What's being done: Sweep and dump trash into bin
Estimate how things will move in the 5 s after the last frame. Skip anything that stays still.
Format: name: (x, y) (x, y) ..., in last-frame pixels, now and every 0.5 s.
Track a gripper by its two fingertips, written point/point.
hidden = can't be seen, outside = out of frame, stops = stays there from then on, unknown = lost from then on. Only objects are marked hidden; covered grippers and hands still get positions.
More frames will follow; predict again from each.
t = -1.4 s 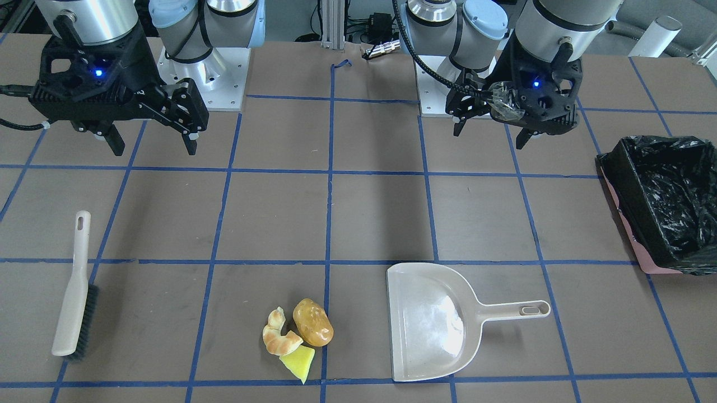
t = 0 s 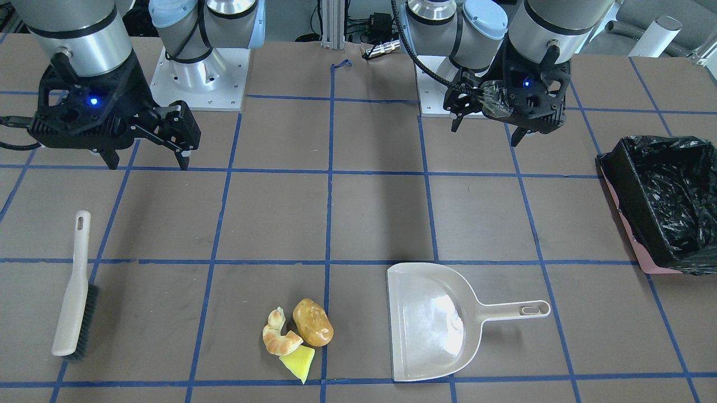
white hand brush: (76, 294) (76, 294) (76, 294) (76, 294) (76, 294) (76, 294) (77, 294) (78, 294) (119, 298) (165, 301) (204, 302)
robot's left gripper: (510, 150)/(456, 135) (517, 191)/(476, 159) (535, 249)/(525, 205) (550, 306)/(543, 259) (543, 326)/(531, 279) (524, 330)/(515, 284) (517, 330)/(510, 287) (512, 319)/(510, 303) stops
robot's right gripper: (176, 172)/(113, 172) (120, 193)/(64, 201) (100, 227)/(49, 237) (108, 234)/(62, 243) (108, 232)/(65, 240) (107, 233)/(69, 239) (96, 237)/(80, 239) (95, 238)/(81, 239) (121, 239)/(107, 240) (185, 239)/(171, 238) (238, 239)/(225, 237)

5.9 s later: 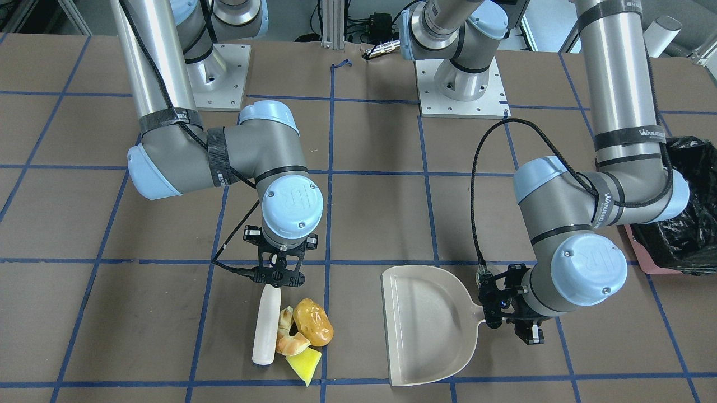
white hand brush: (269, 302) (300, 304) (332, 305) (368, 299) (399, 290) (386, 291) (373, 292) (352, 305) (329, 323) (348, 325) (366, 327)
brown potato: (313, 322) (336, 310) (360, 298) (394, 291) (430, 290) (431, 290) (431, 291) (430, 291) (429, 290) (433, 289) (437, 289)
croissant: (289, 335) (323, 335) (356, 335) (391, 335) (421, 336) (416, 334) (411, 333) (410, 332) (409, 332) (413, 331) (416, 330)
yellow sponge: (304, 365) (334, 367) (365, 369) (392, 369) (407, 367) (391, 363) (374, 359) (367, 360) (366, 362) (380, 362) (393, 362)
robot's right gripper: (285, 246)/(273, 244) (307, 250)/(295, 249) (336, 253)/(324, 252) (377, 248)/(365, 247) (419, 240)/(407, 238) (427, 238)/(415, 236) (391, 236)/(378, 236) (365, 227)/(352, 226) (334, 255)/(321, 255) (336, 282)/(323, 284) (358, 278)/(345, 279)

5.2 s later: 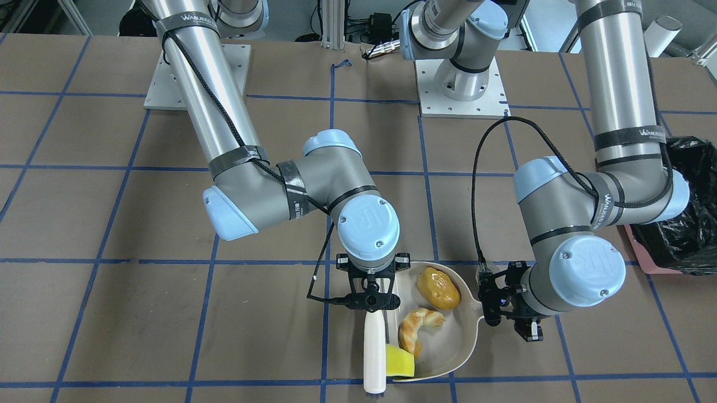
white hand brush: (374, 328) (401, 317) (406, 311) (399, 309) (333, 325) (229, 329) (117, 320) (100, 311) (85, 302) (78, 296) (78, 293)
white dustpan: (437, 320) (437, 320) (437, 320) (437, 319) (442, 320) (479, 307) (534, 283) hidden hidden hidden hidden
brown potato: (438, 289) (436, 286) (434, 285) (432, 285) (435, 286) (470, 272) (524, 249) hidden hidden hidden hidden
croissant: (418, 329) (422, 325) (422, 324) (421, 324) (424, 328) (462, 316) (520, 292) hidden hidden hidden hidden
yellow sponge: (399, 362) (414, 357) (415, 356) (409, 355) (412, 358) (451, 345) (511, 319) (592, 270) (674, 220) hidden hidden
robot's left gripper: (510, 315)/(506, 299) (508, 315)/(505, 299) (508, 315)/(505, 299) (507, 314)/(504, 298) (509, 317)/(506, 301) (549, 310)/(545, 294) (625, 282)/(621, 265) outside outside outside outside
robot's right gripper: (378, 271)/(366, 271) (421, 255)/(409, 254) (431, 249)/(418, 247) (437, 241)/(424, 238) (348, 254)/(334, 252) (219, 259)/(204, 257) (118, 254)/(103, 254) (96, 249)/(82, 250) (100, 242)/(86, 243) (98, 238)/(85, 239) (97, 236)/(83, 236)

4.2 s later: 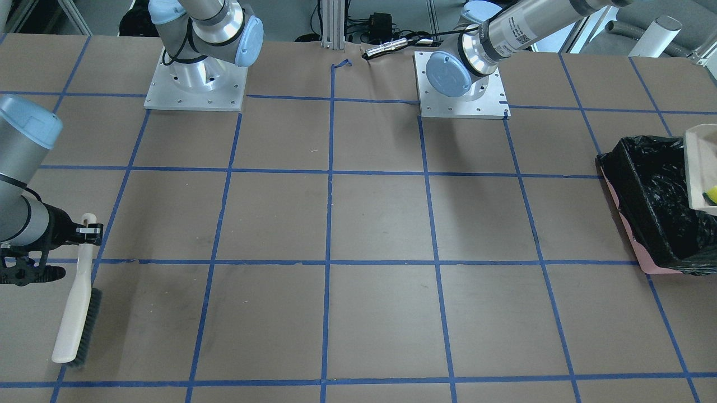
white dustpan: hidden hidden hidden hidden hidden hidden hidden hidden (650, 221) (564, 279) (494, 315)
yellow sponge: (715, 195) hidden hidden (701, 172) (696, 188) (690, 203) hidden hidden hidden (691, 204) hidden
robot's left gripper: outside outside outside outside outside outside outside outside outside (670, 288)/(664, 271) (578, 331)/(575, 314)
robot's right gripper: (100, 240)/(86, 240) (96, 237)/(82, 237) (98, 235)/(84, 236) (107, 234)/(82, 235) (111, 234)/(76, 235) (87, 232)/(35, 231) (31, 180)/outside (66, 161)/outside (170, 140)/(107, 134) (187, 139)/(126, 137) (182, 146)/(119, 145)

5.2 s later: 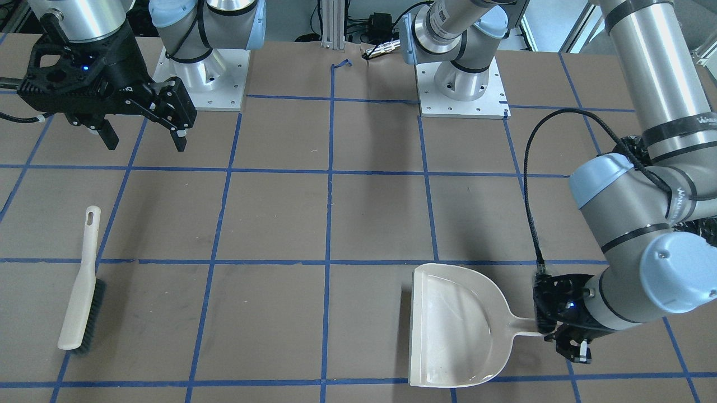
robot's left gripper: (553, 338)/(551, 321) (530, 334)/(529, 317) (532, 332)/(530, 315) (533, 329)/(530, 312) (549, 328)/(544, 305) (537, 321)/(529, 291) (499, 275)/(488, 244) (505, 212)/(485, 185) (516, 178)/(483, 162) (526, 163)/(488, 157) (538, 154)/(485, 149)

